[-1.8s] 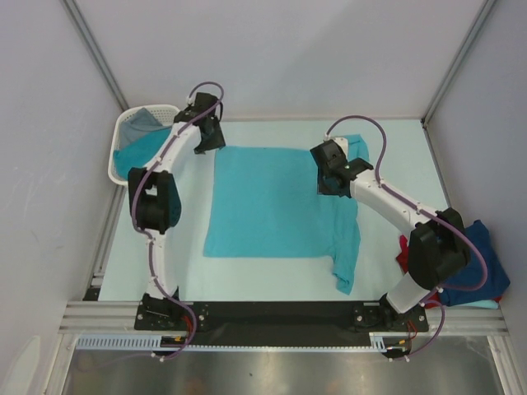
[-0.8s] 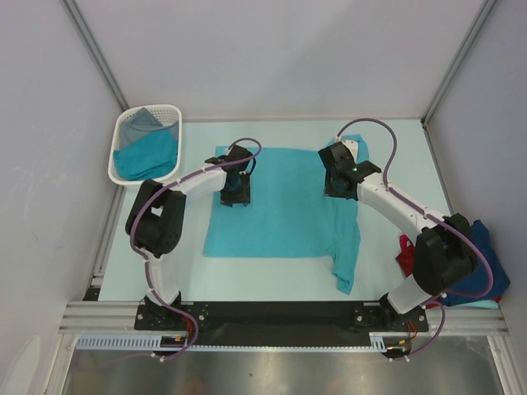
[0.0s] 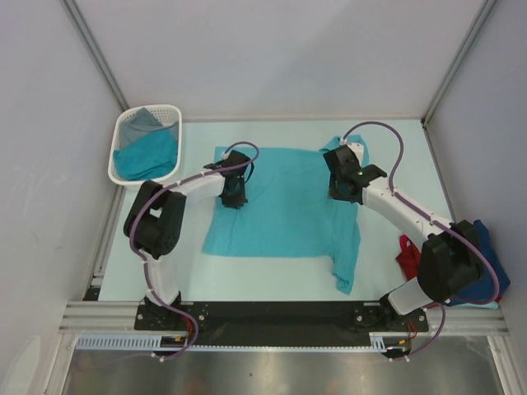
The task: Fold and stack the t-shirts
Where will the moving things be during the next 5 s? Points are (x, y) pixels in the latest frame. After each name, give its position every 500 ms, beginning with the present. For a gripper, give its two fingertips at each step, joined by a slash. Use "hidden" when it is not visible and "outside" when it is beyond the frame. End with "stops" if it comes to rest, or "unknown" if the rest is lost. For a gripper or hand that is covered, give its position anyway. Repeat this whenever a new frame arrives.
turquoise t-shirt: (288, 205) (286, 209) (281, 216) (277, 219) (274, 220) (273, 220) (273, 220) (273, 220) (276, 220) (280, 220) (282, 220)
robot's left gripper: (238, 209)/(239, 209) (234, 212)/(235, 212) (218, 231)/(218, 231) (208, 231)/(208, 231) (195, 230)/(203, 228) (205, 217)/(218, 215) (211, 219)/(224, 217) (211, 219)/(224, 218) (213, 221)/(225, 219) (213, 221)/(225, 220) (218, 219)/(231, 218)
robot's right gripper: (336, 194)/(346, 195) (336, 195)/(346, 197) (333, 196)/(343, 198) (337, 197)/(346, 198) (346, 195)/(357, 197) (344, 205)/(356, 207) (346, 207)/(355, 209) (349, 206)/(349, 206) (363, 211)/(363, 211) (375, 216)/(375, 216) (353, 173)/(366, 178)

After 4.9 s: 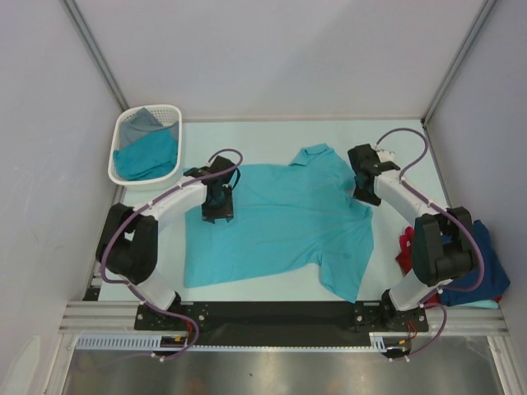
turquoise t-shirt: (282, 220) (282, 220) (282, 220) (282, 220) (283, 219) (288, 215) (292, 211) stops
robot's left gripper: (215, 221)/(227, 220) (221, 220)/(234, 219) (222, 220)/(234, 219) (223, 220)/(236, 220) (223, 221)/(236, 220) (224, 223)/(236, 222) (224, 223)/(236, 223) (234, 177)/(246, 175) (231, 171)/(244, 169) (224, 173)/(236, 171) (228, 170)/(228, 170)
robot's right gripper: (364, 199)/(373, 202) (340, 154)/(351, 157) (346, 156)/(356, 159) (334, 167)/(345, 169) (339, 166)/(339, 166) (351, 158)/(351, 158) (350, 156)/(356, 158) (343, 138)/(360, 142) (341, 166)/(358, 169) stops

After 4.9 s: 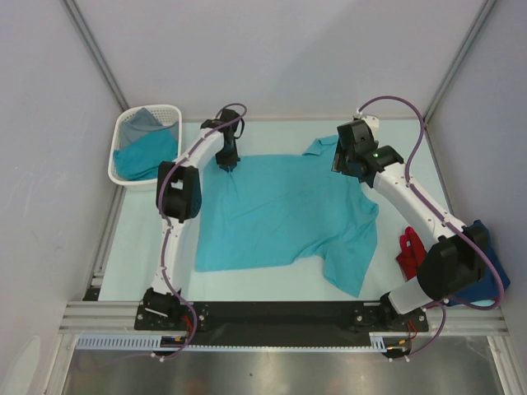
turquoise t-shirt: (292, 211) (287, 208) (279, 205) stops
robot's left gripper: (228, 171)/(230, 171) (219, 167)/(219, 167) (206, 166)/(215, 164) (223, 177)/(236, 175) (209, 203)/(221, 202) (207, 217)/(219, 216) (217, 233)/(227, 233) (215, 243)/(224, 243) (217, 248)/(226, 248) (225, 249)/(225, 249) (224, 249)/(224, 249)
robot's right gripper: (340, 166)/(357, 169) (340, 166)/(357, 169) (339, 168)/(356, 171) (334, 164)/(350, 167) (323, 159)/(336, 161) (332, 163)/(345, 166) (331, 161)/(343, 164) (333, 159)/(345, 162) (334, 158)/(345, 162) (337, 159)/(345, 161) (345, 160)/(345, 160)

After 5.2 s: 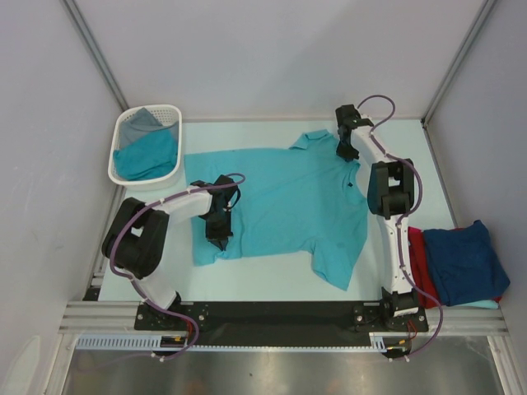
robot's left gripper: (224, 249)/(224, 249) (224, 249)/(224, 249) (213, 243)/(224, 242) (222, 200)/(236, 199) (233, 190)/(244, 189) (236, 208)/(248, 209) (229, 222)/(241, 223) (230, 227)/(242, 228) (233, 231)/(244, 232) stops
robot's right gripper: (349, 160)/(349, 160) (360, 161)/(360, 161) (354, 158)/(366, 162) (331, 146)/(351, 150) (338, 195)/(357, 198) (331, 229)/(352, 232) (322, 266)/(342, 266) (333, 275)/(353, 278) (319, 260)/(336, 263) (335, 243)/(351, 249) (344, 200)/(352, 203)

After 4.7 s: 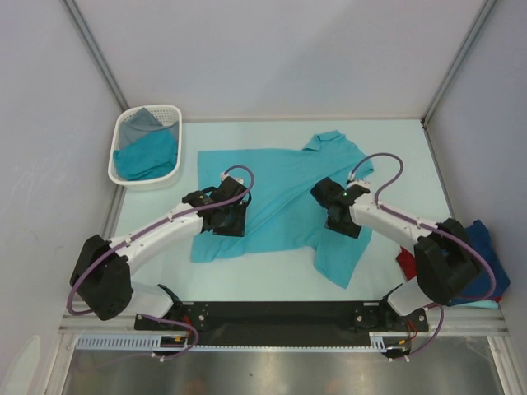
robot's left gripper: (230, 233)/(242, 234) (230, 234)/(241, 235) (231, 234)/(242, 235) (233, 234)/(243, 234) (234, 233)/(245, 234) (235, 207)/(245, 206) (239, 206)/(247, 206) (238, 204)/(245, 203) stops
robot's right gripper: (338, 228)/(352, 233) (343, 197)/(351, 200) (352, 202)/(352, 202) (354, 211)/(358, 212) (345, 200)/(352, 202) (342, 207)/(347, 208) (345, 213)/(349, 214) (350, 219)/(353, 219) (356, 220)/(358, 220) (332, 200)/(334, 200) (334, 205)/(338, 206)

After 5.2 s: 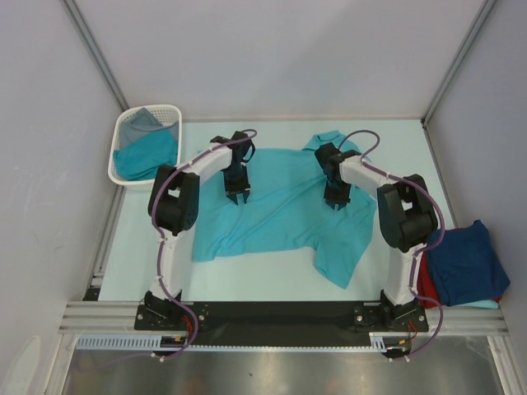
robot's left gripper: (237, 203)/(244, 202) (237, 203)/(244, 202) (237, 203)/(244, 202) (237, 203)/(244, 202) (236, 199)/(243, 198) (229, 178)/(245, 175) (217, 234)/(228, 234) (202, 240)/(230, 237) (210, 242)/(235, 237) (204, 257)/(230, 248) (200, 262)/(226, 254)
robot's right gripper: (335, 208)/(338, 208) (336, 212)/(340, 213) (337, 213)/(337, 213) (339, 216)/(339, 216) (339, 219)/(343, 220) (314, 191)/(335, 194) (322, 246)/(341, 246) (308, 254)/(336, 254) (307, 255)/(338, 257) (314, 260)/(344, 263) (322, 258)/(352, 262)

